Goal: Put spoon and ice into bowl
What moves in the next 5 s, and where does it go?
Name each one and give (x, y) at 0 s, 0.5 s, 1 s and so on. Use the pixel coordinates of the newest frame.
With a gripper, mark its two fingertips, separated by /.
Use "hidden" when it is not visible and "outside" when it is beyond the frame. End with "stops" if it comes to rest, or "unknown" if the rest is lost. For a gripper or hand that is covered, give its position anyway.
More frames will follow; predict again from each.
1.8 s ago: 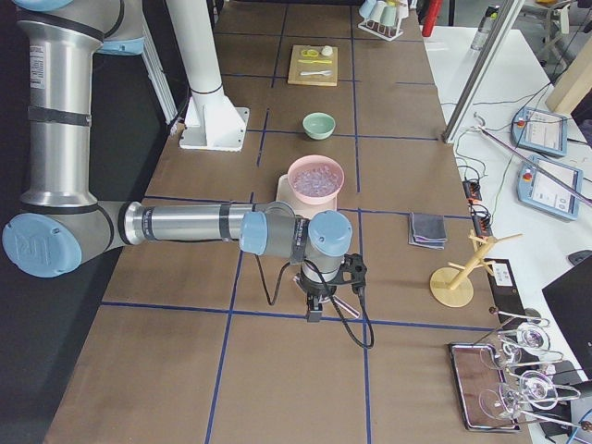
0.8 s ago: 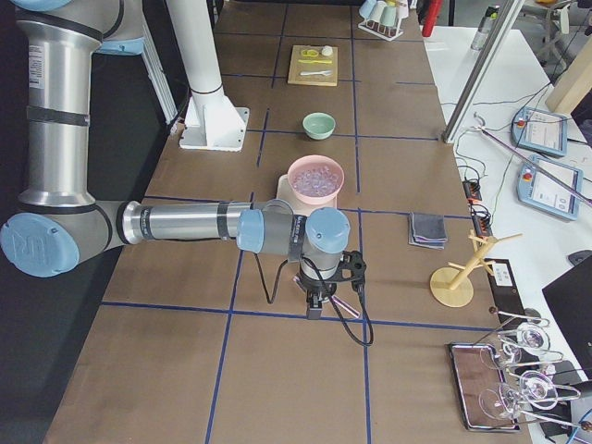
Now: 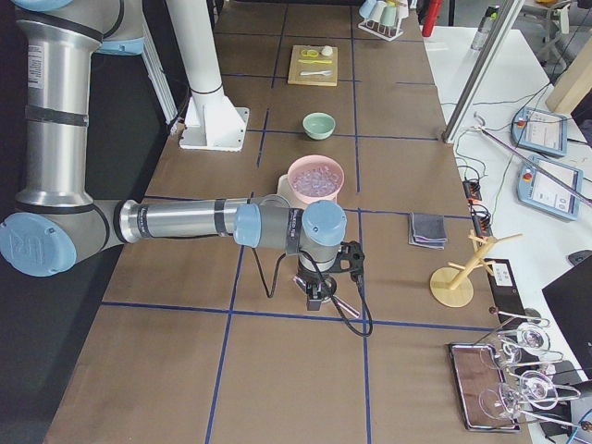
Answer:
white spoon: (316, 73) (316, 73) (316, 73) (316, 73) (316, 73) (316, 73) (316, 73) (316, 74) (315, 85) (313, 96) (312, 106)
robot's left gripper: outside/(320, 2) (321, 12)/(319, 17) (319, 45)/(320, 53) (318, 63)/(318, 72) (315, 68)/(315, 77) (314, 71)/(313, 80) (313, 73)/(313, 80) (313, 76)/(313, 79) (315, 78)/(315, 80) (318, 90)/(318, 91) (308, 114)/(308, 115)

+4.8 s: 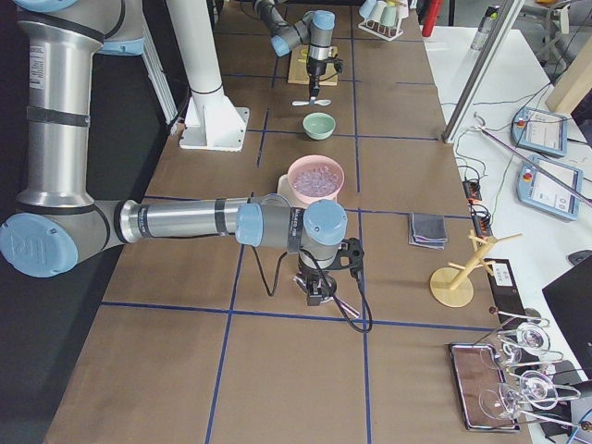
white spoon: (313, 103) (311, 113) (310, 124) hidden hidden hidden hidden (314, 128) stops
clear ice cube: (314, 188) (314, 188) (314, 188) (314, 188) (314, 188) (314, 188) (314, 188) (314, 188) (314, 188) (314, 183) (307, 152)
robot's left gripper: (310, 105)/(310, 107) (309, 122)/(309, 123) (312, 123)/(313, 125) (314, 111)/(316, 118) (312, 87)/(313, 92) (311, 73)/(312, 77) stops
robot's right gripper: (308, 266)/(311, 298) (309, 264)/(311, 296) (309, 262)/(311, 294) (310, 238)/(310, 269) (315, 186)/(312, 212) (319, 161)/(316, 182) (321, 164)/(319, 183) (318, 171)/(316, 189) (317, 177)/(315, 191) (316, 179)/(316, 185) (311, 145)/(311, 150)

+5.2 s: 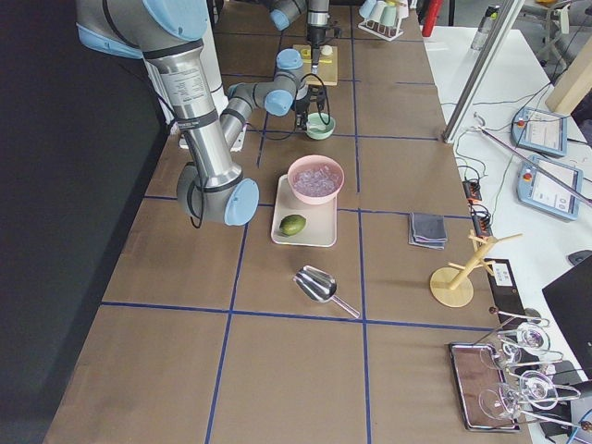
clear ice cube: (302, 130) (303, 126) (304, 123) hidden hidden hidden (317, 132) stops
robot's left gripper: (312, 73)/(312, 77) (312, 72)/(313, 77) (312, 71)/(312, 76) (312, 59)/(312, 64) (316, 36)/(313, 40) (326, 15)/(321, 19) (330, 2)/(325, 8) outside/(325, 4) outside/(322, 5) stops
robot's right gripper: (306, 127)/(305, 132) (308, 117)/(307, 121) (310, 114)/(307, 123) (315, 114)/(309, 131) (325, 142)/(320, 164) (325, 195)/(327, 221) (314, 247)/(322, 276) (302, 279)/(309, 311) (299, 281)/(305, 313) stops

